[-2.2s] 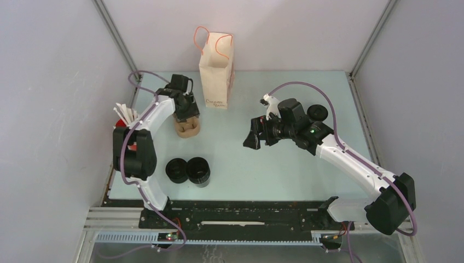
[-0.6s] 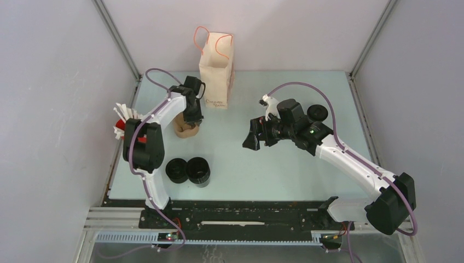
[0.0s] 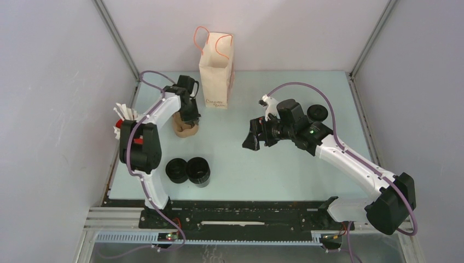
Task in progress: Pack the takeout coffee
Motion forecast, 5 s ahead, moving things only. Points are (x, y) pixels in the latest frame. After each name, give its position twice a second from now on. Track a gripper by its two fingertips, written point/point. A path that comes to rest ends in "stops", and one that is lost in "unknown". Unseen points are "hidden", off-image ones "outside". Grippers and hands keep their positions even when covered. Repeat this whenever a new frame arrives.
brown pulp cup carrier: (185, 117) (184, 116) (186, 115) (182, 117) (180, 118) (175, 117) (173, 120) (175, 118) (180, 113) (186, 110) (186, 106)
brown pulp cup carrier: (185, 118) (184, 118) (186, 117) (182, 119) (180, 119) (176, 119) (174, 121) (175, 120) (181, 114) (187, 113) (187, 113)
robot's left gripper: (195, 124)/(196, 124) (194, 123)/(196, 123) (198, 123)/(199, 122) (192, 123)/(193, 122) (186, 119)/(187, 119) (185, 119)/(185, 119) (179, 119)/(179, 119) (183, 117)/(183, 117) (194, 112)/(194, 112) (191, 109)/(191, 109) (180, 101)/(180, 101)

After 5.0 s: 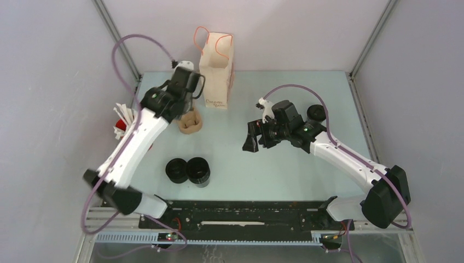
paper bag with orange handles: (217, 70) (217, 70) (217, 70) (217, 70) (217, 70) (217, 70) (217, 70) (224, 75) (251, 110) (268, 134) (261, 139)
brown pulp cup carrier: (186, 106) (220, 114) (197, 113) (176, 121) (172, 122) (172, 124) (175, 123) (178, 119) (201, 120) (218, 132) (220, 141)
robot's left gripper: (180, 103)/(180, 103) (209, 127)/(209, 127) (187, 131)/(187, 131) (165, 140)/(165, 140) (165, 141)/(165, 141) (165, 141)/(165, 141) (167, 141)/(167, 141) (166, 136)/(166, 136) (179, 132)/(179, 132) (203, 143)/(203, 143) (207, 150)/(207, 150)
robot's right gripper: (244, 148)/(258, 142) (241, 120)/(256, 122) (236, 79)/(253, 84) (224, 62)/(241, 64) (211, 44)/(226, 45) (208, 42)/(219, 43) (214, 37)/(214, 37) (231, 29)/(231, 29) (246, 75)/(246, 75) (248, 111)/(248, 111) (238, 118)/(238, 118)

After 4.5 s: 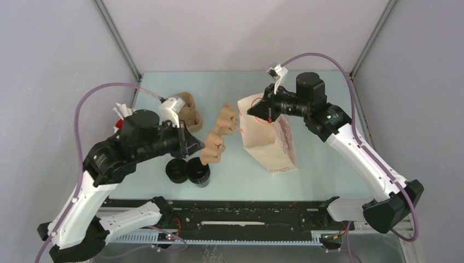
paper bag with orange handles: (268, 134) (260, 139) (265, 144) (257, 144) (256, 144) (253, 144) (250, 143) (247, 143) (243, 138) (236, 136) (226, 125)
brown pulp cup carrier: (219, 134) (220, 142) (223, 141) (217, 140) (215, 145) (219, 150) (221, 146) (223, 143) (225, 140) (222, 140) (221, 133)
robot's left gripper: (204, 144)/(204, 144) (207, 150)/(207, 150) (211, 146)/(211, 146) (201, 145)/(201, 145) (204, 151)/(204, 151) (209, 154)/(209, 154) (214, 147)/(214, 147) (214, 139)/(214, 139) (217, 134)/(217, 134) (215, 135)/(215, 135) (215, 127)/(215, 127)
robot's right gripper: (247, 112)/(247, 112) (237, 118)/(237, 118) (230, 125)/(230, 125) (232, 121)/(232, 121) (231, 122)/(231, 122) (228, 126)/(228, 126) (223, 134)/(223, 134) (222, 135)/(222, 135) (218, 134)/(218, 134) (216, 131)/(216, 131) (213, 123)/(213, 123)

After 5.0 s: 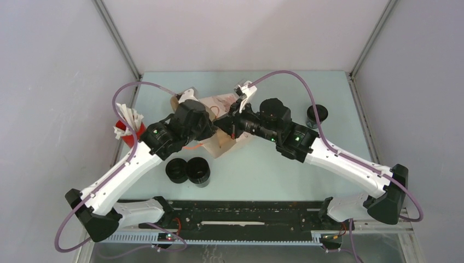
paper bag with orange handles: (225, 124) (224, 126) (222, 128) (222, 128) (220, 132) (218, 135) (219, 134) (221, 134) (226, 133) (231, 131) (233, 133)
brown pulp cup carrier: (221, 133) (223, 134) (223, 135) (223, 136) (223, 138) (224, 139) (225, 138) (227, 135) (230, 132) (232, 131) (234, 132)
robot's left gripper: (216, 127)/(216, 127) (217, 129)/(217, 129) (218, 130)/(218, 130) (212, 135)/(225, 131) (191, 138)/(212, 136) (169, 143)/(189, 138) (186, 133)/(188, 133) (197, 124)/(197, 124) (203, 121)/(203, 121) (205, 125)/(205, 125) (208, 130)/(208, 130)
robot's right gripper: (213, 122)/(213, 122) (215, 117)/(215, 117) (214, 117)/(214, 117) (214, 118)/(214, 118) (218, 118)/(218, 118) (220, 120)/(220, 120) (221, 122)/(221, 122) (236, 122)/(251, 111) (243, 160)/(251, 150) (231, 153)/(232, 152) (238, 143)/(239, 142)

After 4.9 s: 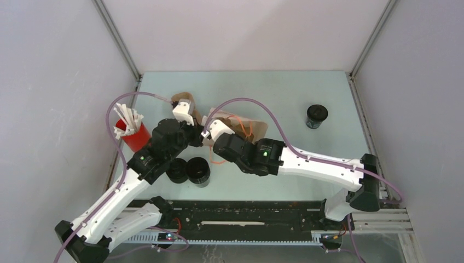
paper bag with orange handles: (233, 131) (231, 137) (231, 139) (231, 139) (230, 139) (230, 139) (229, 141) (230, 141) (229, 137) stops
robot's left gripper: (207, 128)/(207, 128) (203, 138)/(203, 138) (204, 143)/(204, 143) stops
robot's right gripper: (236, 144)/(236, 143) (238, 149)/(240, 146) (243, 148)/(246, 141) (241, 141)/(246, 131) (241, 145)/(247, 132) (241, 139)/(243, 134) (240, 139)/(240, 138) (245, 139)/(245, 139) (242, 137)/(247, 130) (239, 136)/(246, 129) (235, 143)/(241, 133)

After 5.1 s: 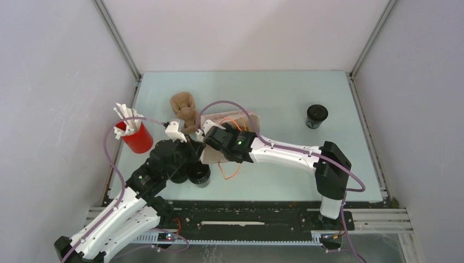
brown pulp cup carrier: (233, 134) (231, 132) (231, 131) (234, 137) (234, 139) (231, 138) (235, 138) (234, 144) (232, 146) (234, 142) (239, 139)
robot's left gripper: (205, 144)/(205, 144) (204, 143)/(204, 143) (204, 143)/(204, 143) (205, 142)/(205, 142) (207, 142)/(207, 142) (204, 134)/(204, 134) (208, 133)/(208, 133) (210, 137)/(210, 137) (210, 139)/(210, 139) stops
robot's right gripper: (235, 143)/(241, 133) (236, 136)/(241, 127) (235, 133)/(235, 133) (242, 140)/(242, 140) (242, 144)/(242, 144) (252, 147)/(252, 147) (253, 140)/(253, 140) (249, 142)/(249, 142) (246, 140)/(246, 140) (241, 135)/(250, 132) (251, 134)/(269, 130)

